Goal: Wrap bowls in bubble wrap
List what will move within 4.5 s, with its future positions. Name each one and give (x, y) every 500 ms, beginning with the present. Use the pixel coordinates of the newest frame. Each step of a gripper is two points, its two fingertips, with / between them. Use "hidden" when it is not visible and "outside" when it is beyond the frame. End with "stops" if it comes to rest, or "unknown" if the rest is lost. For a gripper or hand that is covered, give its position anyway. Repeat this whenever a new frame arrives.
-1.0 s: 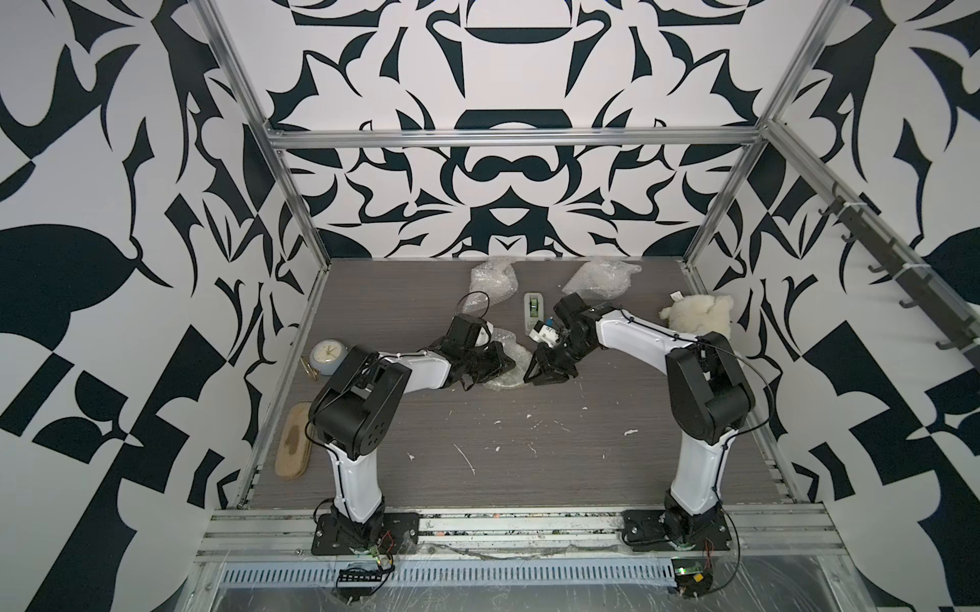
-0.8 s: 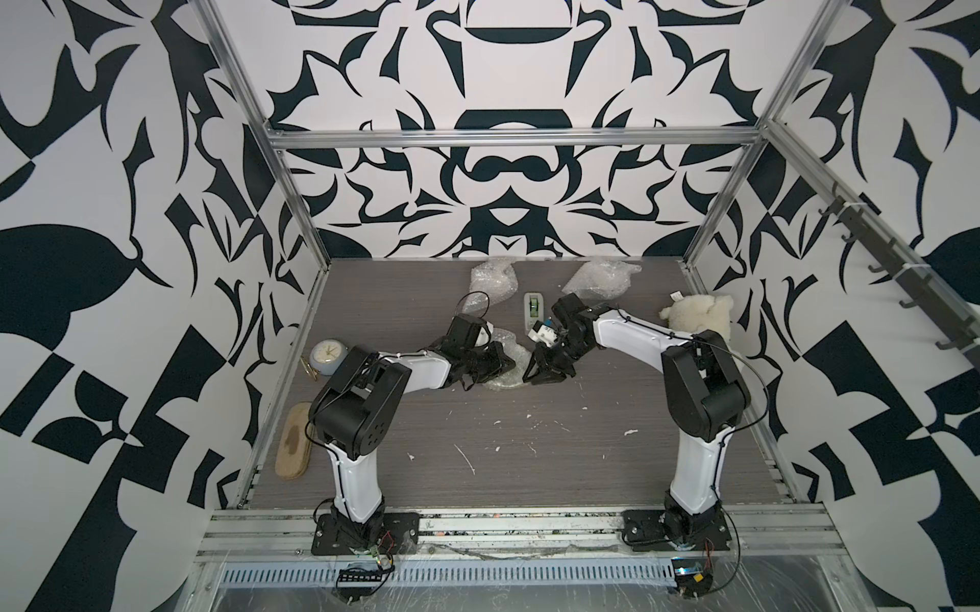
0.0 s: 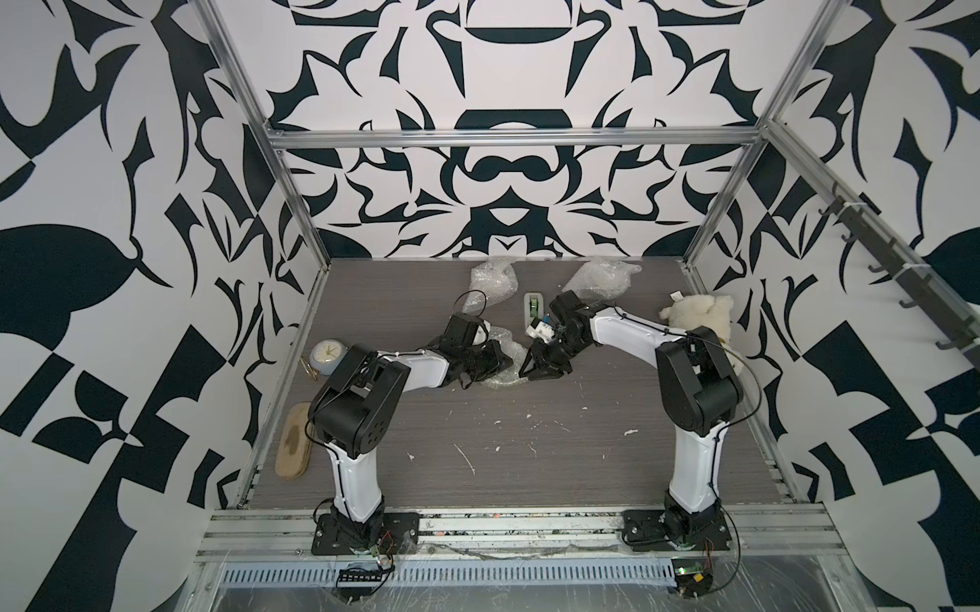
bubble-wrapped bowl: (502, 358) (502, 358) (502, 357) (499, 350) (490, 338) (481, 326) stops
robot's left gripper: (510, 364)/(512, 363) (511, 363)/(513, 362) (512, 364)/(514, 362) (504, 358)/(519, 351) (444, 324)/(464, 312) (380, 360)/(402, 338) (324, 398)/(353, 366) (308, 399)/(343, 370) (328, 374)/(365, 356) (348, 356)/(384, 345)
robot's right gripper: (519, 376)/(528, 379) (513, 371)/(527, 376) (519, 371)/(519, 371) (515, 367)/(517, 368) (495, 342)/(502, 347) (497, 333)/(509, 340) (591, 332)/(610, 335) (667, 349)/(700, 362) (643, 361)/(674, 369) (625, 352)/(662, 356)

